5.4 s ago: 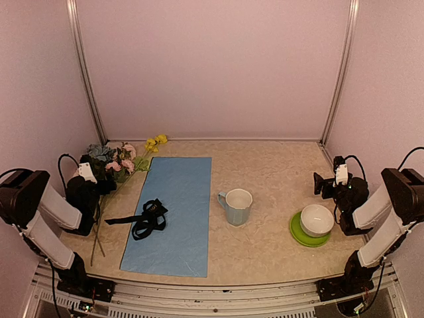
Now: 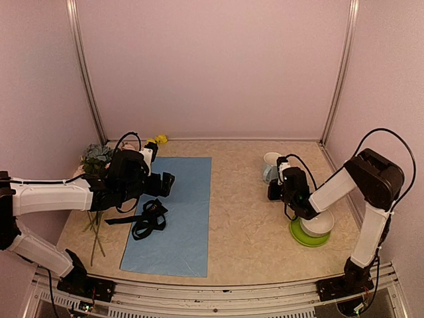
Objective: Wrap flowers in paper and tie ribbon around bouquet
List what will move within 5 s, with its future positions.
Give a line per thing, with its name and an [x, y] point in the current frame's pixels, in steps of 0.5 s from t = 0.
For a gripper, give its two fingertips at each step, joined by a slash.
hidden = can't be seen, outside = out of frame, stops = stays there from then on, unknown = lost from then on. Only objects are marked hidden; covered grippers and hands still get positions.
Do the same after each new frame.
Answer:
light blue mug: [272, 168] [277, 167] [282, 167] [287, 167] [292, 166] [298, 166] [303, 165] [308, 165] [313, 165] [318, 164] [323, 164]
robot's left gripper: [149, 173]/[174, 179] [150, 174]/[174, 180] [150, 176]/[174, 181] [149, 178]/[173, 183] [149, 178]/[173, 184] [148, 179]/[173, 185] [145, 179]/[169, 185] stops
robot's right gripper: [273, 182]/[273, 182] [275, 148]/[276, 148] [221, 149]/[221, 149] [238, 163]/[239, 163] [254, 170]/[254, 170] [271, 171]/[271, 171] [279, 170]/[279, 170] [288, 169]/[288, 169] [304, 170]/[304, 170] [314, 172]/[314, 172] [290, 170]/[290, 170]

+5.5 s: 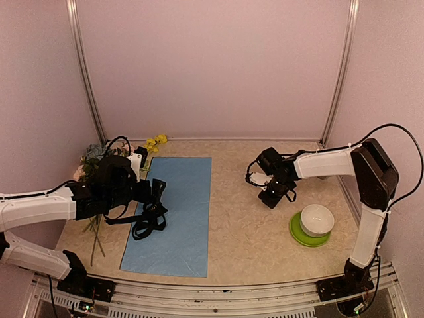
green plate: [309, 229] [315, 229] [320, 229] [326, 230] [331, 230] [335, 230] stops
white bowl: [317, 221] [322, 221] [327, 221] [332, 221] [337, 221] [341, 221] stops
black ribbon: [145, 219] [145, 219] [145, 219] [145, 219] [145, 219] [145, 219] [133, 220] [117, 218] stops
blue wrapping paper: [173, 219] [173, 219] [173, 219] [173, 219] [173, 219] [173, 219] [173, 219] [178, 219] [201, 219] [207, 220] [207, 215]
robot's left gripper: [140, 178]/[165, 184] [140, 179]/[165, 185] [142, 179]/[166, 187] [146, 179]/[169, 187] [150, 183]/[174, 191] [160, 207]/[174, 212] [147, 209]/[159, 210] [105, 198]/[117, 194] [138, 199]/[155, 198] [145, 199]/[168, 200] [141, 202]/[166, 203]
robot's right gripper: [267, 201]/[267, 201] [280, 223]/[280, 223] [288, 226]/[288, 226] [306, 232]/[306, 232] [313, 227]/[313, 227] [234, 187]/[236, 184] [193, 238]/[196, 232] [204, 236]/[207, 230] [236, 228]/[239, 223] [216, 249]/[229, 223] [189, 291]/[196, 265]

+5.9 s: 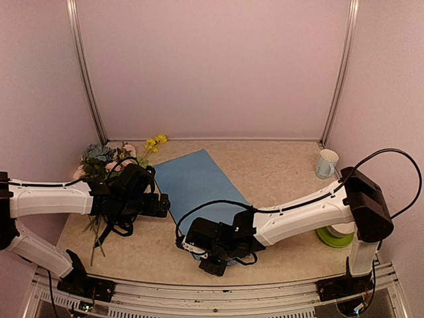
blue wrapping paper: [205, 206] [203, 183] [200, 159] [202, 162] [204, 165] [206, 169] [200, 170] [194, 171] stops
robot's left gripper: [144, 202]/[169, 205] [146, 183]/[168, 184] [165, 148]/[190, 157] [128, 115]/[156, 116] [138, 130]/[167, 136] [181, 167]/[205, 192] [194, 170]/[217, 188] [192, 172]/[213, 186] [190, 172]/[207, 184] [197, 172]/[210, 182] [197, 172]/[207, 179]
robot's right gripper: [206, 261]/[206, 261] [211, 170]/[211, 169] [193, 105]/[193, 105] [211, 40]/[211, 40] [231, 84]/[231, 84] [225, 155]/[225, 155] [220, 156]/[220, 156] [213, 149]/[213, 149] stops

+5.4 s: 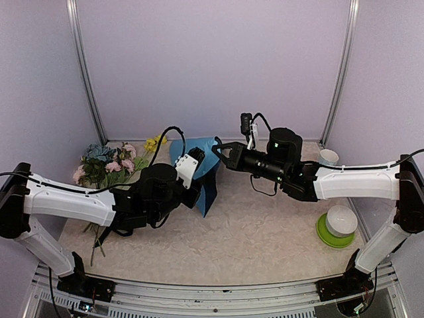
blue wrapping paper: [197, 170] [197, 170] [200, 166] [200, 168] [207, 177] [209, 186] [178, 190] [170, 192] [179, 191] [180, 190] [186, 185]
robot's left gripper: [193, 170]/[204, 177] [200, 168]/[214, 176] [201, 171]/[201, 171] [194, 167]/[194, 167] [201, 175]/[201, 175] [199, 175]/[199, 175] [132, 180]/[132, 180] [145, 160]/[145, 160] [148, 158]/[148, 158] [150, 158]/[150, 158] [158, 164]/[158, 164]
robot's right gripper: [213, 149]/[213, 149] [209, 150]/[209, 150] [210, 151]/[215, 153] [248, 162]/[259, 163] [242, 183]/[249, 187] [248, 211]/[262, 213] [238, 213]/[253, 207] [199, 187]/[210, 160] [191, 158]/[202, 137] [190, 151]/[194, 142] [214, 124]/[214, 124]

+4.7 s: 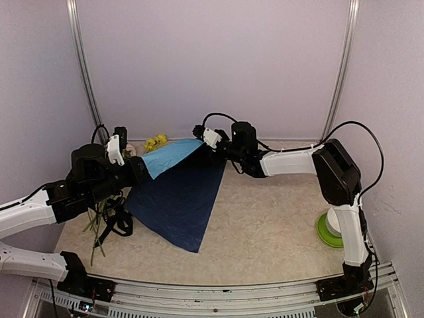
blue wrapping paper: [177, 189] [195, 181] [212, 175] [221, 174] [217, 192] [212, 195] [215, 207] [220, 213] [228, 212] [235, 209] [235, 209]
robot's left gripper: [151, 160]/[151, 160] [166, 159]/[166, 159] [183, 179]/[183, 179] [174, 158]/[174, 158] [164, 180]/[164, 180] [149, 201]/[149, 201] [138, 198]/[138, 198] [146, 200]/[146, 200] [142, 209]/[148, 200] [119, 166]/[134, 157] [92, 176]/[100, 171]
robot's right gripper: [198, 140]/[198, 140] [231, 104]/[232, 104] [249, 106]/[249, 106] [240, 106]/[240, 106] [217, 135]/[217, 134] [208, 130]/[215, 111] [223, 149]/[234, 135] [259, 212]/[270, 205] [277, 204]/[288, 198] [269, 190]/[280, 185] [260, 182]/[269, 177]

